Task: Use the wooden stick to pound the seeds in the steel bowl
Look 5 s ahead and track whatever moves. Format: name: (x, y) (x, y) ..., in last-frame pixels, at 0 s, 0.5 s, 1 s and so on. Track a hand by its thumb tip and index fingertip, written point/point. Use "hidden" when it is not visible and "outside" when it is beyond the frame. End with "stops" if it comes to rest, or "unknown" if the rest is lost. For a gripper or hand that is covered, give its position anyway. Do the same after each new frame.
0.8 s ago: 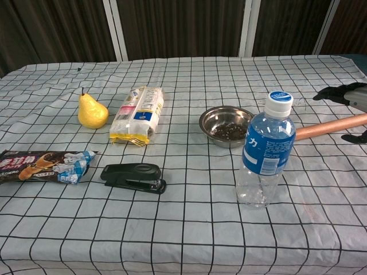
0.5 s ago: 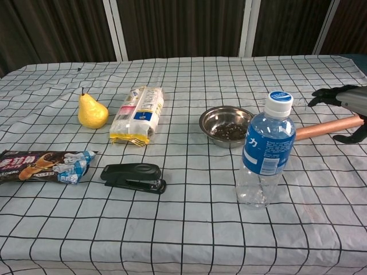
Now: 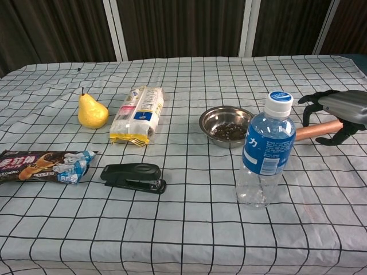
wooden stick: (329, 127) (330, 129) (332, 117) (344, 86) (354, 86) (354, 93) (358, 99) (362, 104) (366, 109) (366, 111) (366, 117)
right robot hand: (316, 139)/(305, 125) (316, 140)/(310, 128) (313, 121)/(310, 107) (342, 75)/(329, 74) (366, 72)/(350, 60) (366, 86)/(351, 70) (366, 89)/(355, 66) (366, 92)/(352, 66) (366, 88)/(356, 70) (366, 89)/(360, 69) outside

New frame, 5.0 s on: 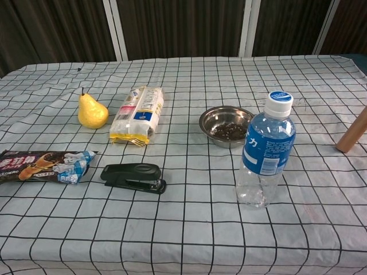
wooden stick: (366, 117) (354, 86) (267, 57) (237, 67) (234, 84) (235, 76) (229, 83) (234, 63) (283, 51) (353, 92) (356, 116)
right robot hand: outside (362, 46)/(349, 38) (260, 28)/(252, 27) (224, 46)/(219, 45) (221, 67)/(217, 65) (224, 57)/(219, 58) (218, 63)/(213, 63) (223, 43)/(218, 44) (262, 55)/(255, 48) (336, 111)/(329, 103) (332, 130)/(318, 108)

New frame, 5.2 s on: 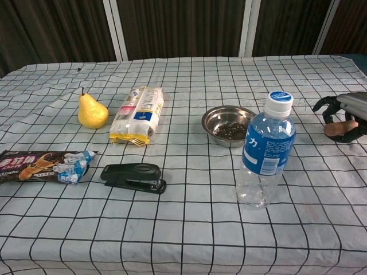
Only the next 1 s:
wooden stick: (357, 125) (335, 123) (320, 115)
right robot hand: (331, 138)/(314, 111) (326, 134)/(304, 87) outside

